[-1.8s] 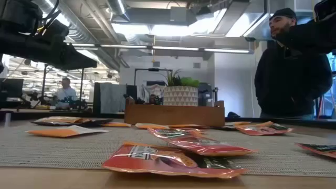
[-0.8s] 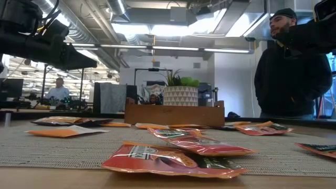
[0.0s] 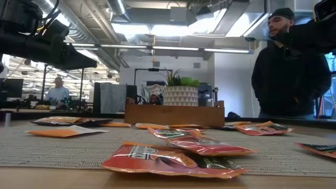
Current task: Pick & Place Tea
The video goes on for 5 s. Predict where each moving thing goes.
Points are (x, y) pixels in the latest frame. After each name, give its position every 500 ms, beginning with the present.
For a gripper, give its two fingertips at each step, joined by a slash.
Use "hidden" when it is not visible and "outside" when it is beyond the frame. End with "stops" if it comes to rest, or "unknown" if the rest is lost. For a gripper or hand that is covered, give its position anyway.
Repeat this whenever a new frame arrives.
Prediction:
robot's left gripper: (96, 65)/(96, 63) (96, 65)/(96, 63) (96, 65)/(96, 63) (96, 65)/(96, 63) (96, 64)/(96, 63) (97, 59)/(97, 55) (106, 36)/(105, 32) (167, 53)/(167, 53) (225, 93)/(225, 93) (246, 115)/(246, 115) (241, 129)/(241, 129)
robot's right gripper: (289, 30)/(276, 37) (289, 30)/(276, 37) (289, 30)/(276, 37) (289, 28)/(276, 38) (292, 24)/(275, 41) (275, 45)/(266, 61) (258, 57)/(257, 71) (257, 78)/(261, 91) (276, 106)/(284, 116) (276, 121)/(287, 129) (265, 125)/(276, 135)

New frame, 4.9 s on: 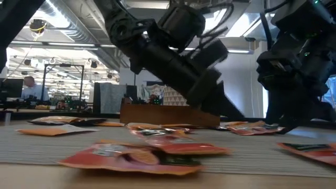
robot's left gripper: (243, 121)/(243, 121) (242, 132)/(242, 132) (241, 133)/(241, 133) (241, 133)/(241, 133) (242, 133)/(242, 133) (243, 130)/(244, 130) (244, 130)/(244, 130) (242, 132)/(242, 132) (241, 132)/(241, 132) (241, 132)/(241, 132) (240, 121)/(240, 121)
robot's right gripper: (267, 126)/(278, 135) (263, 123)/(274, 134) (266, 124)/(276, 134) (269, 128)/(273, 131) (275, 132)/(275, 133) (271, 131)/(272, 131) (266, 126)/(272, 132) (267, 123)/(280, 135) (272, 132)/(279, 138) (275, 135)/(277, 136) (275, 131)/(275, 131)

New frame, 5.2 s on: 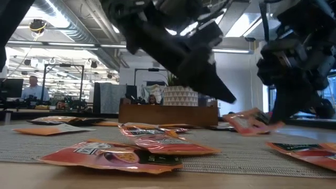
red tea packet: (253, 122) (239, 83) (214, 71) (205, 81) (200, 97) (199, 106) (198, 107) (198, 107) (198, 107) (198, 107) hidden
robot's left gripper: (233, 99)/(233, 99) (186, 57)/(186, 56) (151, 37)/(151, 37) (139, 58)/(138, 57) (139, 60)/(139, 60) (140, 60)/(139, 60) (140, 60)/(139, 60) (146, 38)/(146, 38) (173, 72)/(173, 72) (218, 94)/(218, 94) (245, 117)/(245, 117)
robot's right gripper: (271, 121)/(271, 121) (253, 56)/(253, 56) (221, 57)/(221, 57) (205, 79)/(205, 79) (206, 90)/(206, 90) (205, 91)/(205, 91) (205, 72)/(205, 72) (226, 74)/(226, 75) (233, 96)/(233, 99) (245, 105)/(249, 109) (258, 114)/(262, 117)

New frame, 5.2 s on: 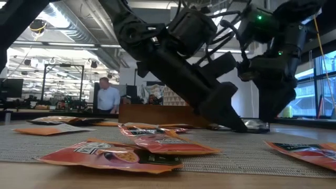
dark purple tea packet: (251, 127) (251, 128) (255, 126) (256, 120) (230, 71) (197, 40) (173, 65) (167, 90) (168, 94) (168, 95) (168, 98)
robot's left gripper: (245, 130)/(245, 130) (243, 134)/(243, 134) (242, 135)/(242, 135) (238, 122)/(238, 122) (201, 39)/(201, 39) (135, 23)/(135, 23) (123, 28)/(123, 28) stops
robot's right gripper: (260, 120)/(265, 124) (253, 125)/(258, 130) (261, 125)/(262, 127) (260, 115)/(260, 115) (242, 75)/(242, 76) (199, 28)/(199, 28) (171, 65)/(171, 65) (170, 88)/(170, 88) (170, 92)/(170, 92) (171, 92)/(171, 92) (171, 99)/(171, 99)

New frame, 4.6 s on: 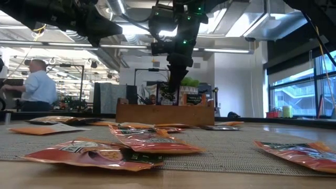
dark purple tea packet: (168, 96) (168, 99) (168, 103) (169, 107) (169, 107) (169, 107) hidden hidden hidden hidden hidden
robot's left gripper: (123, 30)/(123, 30) (123, 30)/(123, 30) (123, 30)/(123, 30) (125, 35)/(125, 35) (167, 68)/(167, 68) (202, 103)/(202, 103) (207, 120)/(207, 120) (206, 124)/(206, 124) (206, 125)/(206, 125) (203, 128)/(203, 128) (203, 128)/(203, 128)
robot's right gripper: (170, 92)/(170, 92) (171, 98)/(171, 98) (173, 88)/(174, 87) (198, 56)/(200, 59) (230, 100)/(235, 104) (225, 101)/(233, 109) (223, 107)/(234, 115) (225, 122)/(237, 129) (221, 120)/(234, 128) (224, 128)/(233, 134) (228, 131)/(229, 132)

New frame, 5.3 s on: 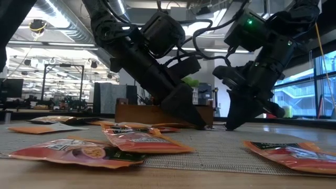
dark purple tea packet: (216, 127) (214, 121) (212, 100) (189, 110) (185, 123) (185, 125) (185, 125) (185, 125) (186, 125) (189, 127) (190, 125)
robot's left gripper: (203, 128)/(203, 128) (202, 107)/(202, 107) (163, 54)/(163, 54) (131, 52)/(131, 52) (124, 65)/(124, 65) (140, 84)/(140, 84) (162, 114)/(162, 114) (164, 113)/(164, 113) (169, 117)/(169, 117) (169, 129)/(169, 129) (169, 129)/(169, 129)
robot's right gripper: (228, 131)/(229, 132) (227, 118)/(228, 119) (221, 92)/(221, 92) (197, 43)/(197, 43) (185, 63)/(185, 63) (188, 75)/(188, 75) (197, 105)/(197, 106) (191, 111)/(199, 120) (188, 121)/(198, 128) (189, 121)/(197, 129) (189, 121)/(194, 126)

